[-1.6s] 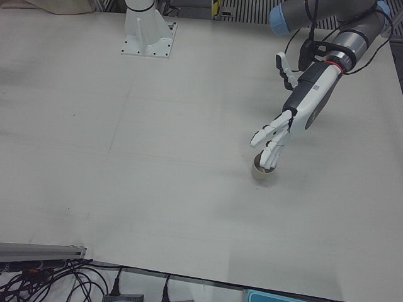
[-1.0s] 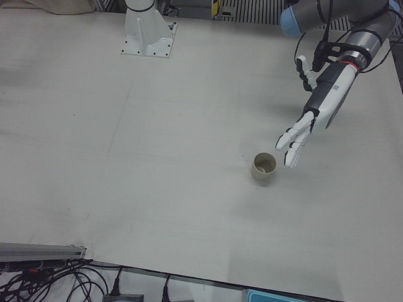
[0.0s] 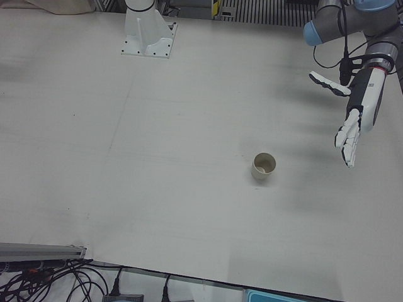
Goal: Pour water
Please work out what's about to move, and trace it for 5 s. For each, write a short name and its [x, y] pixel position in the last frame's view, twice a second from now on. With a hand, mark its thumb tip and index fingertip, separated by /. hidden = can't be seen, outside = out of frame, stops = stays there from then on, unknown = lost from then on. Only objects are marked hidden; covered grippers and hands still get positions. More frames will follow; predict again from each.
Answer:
white five-fingered robot hand: [310, 74]/[337, 147] [297, 91]/[318, 161] [284, 109]/[299, 175] [275, 125]/[288, 187] [278, 136]/[298, 193] [277, 139]/[296, 194] [273, 138]/[287, 191] [269, 137]/[279, 190] [265, 139]/[271, 190] [260, 142]/[264, 191] [256, 144]/[257, 191]

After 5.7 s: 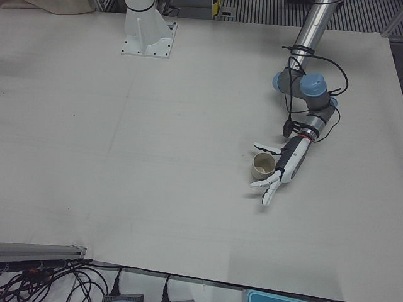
beige cup: [263, 166] [264, 164] [264, 162] [264, 160] [264, 156] [264, 151] [266, 146] [272, 143] [276, 141] stops
white five-fingered robot hand: [254, 144]/[251, 186] [256, 142]/[254, 170] [254, 145]/[254, 167] [251, 149]/[253, 165] [250, 148]/[253, 162] [250, 143]/[254, 156] [252, 139]/[255, 152] [258, 137]/[261, 149] [262, 135]/[265, 147] stops

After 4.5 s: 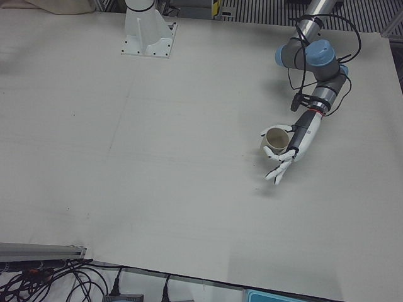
beige cup: [275, 142] [276, 140] [276, 139] [279, 138] [282, 136] [284, 135] [285, 135] [285, 135] [285, 135] [285, 136] [274, 136]
white five-fingered robot hand: [261, 135]/[264, 147] [261, 133]/[265, 146] [262, 132]/[266, 144] [265, 131]/[269, 143] [267, 130]/[271, 141] [269, 128]/[274, 140] [271, 129]/[275, 140] [271, 129]/[275, 140] [271, 129]/[275, 140] [271, 129]/[275, 141] [262, 129]/[264, 141]

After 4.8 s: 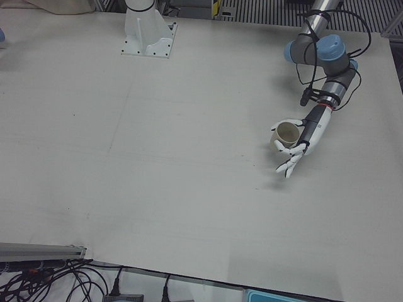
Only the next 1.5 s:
beige cup: [285, 136] [258, 136] [231, 136] [204, 137]
white five-fingered robot hand: [271, 130]/[275, 141] [248, 128]/[246, 140] [225, 126]/[217, 140] [203, 125]/[189, 139]

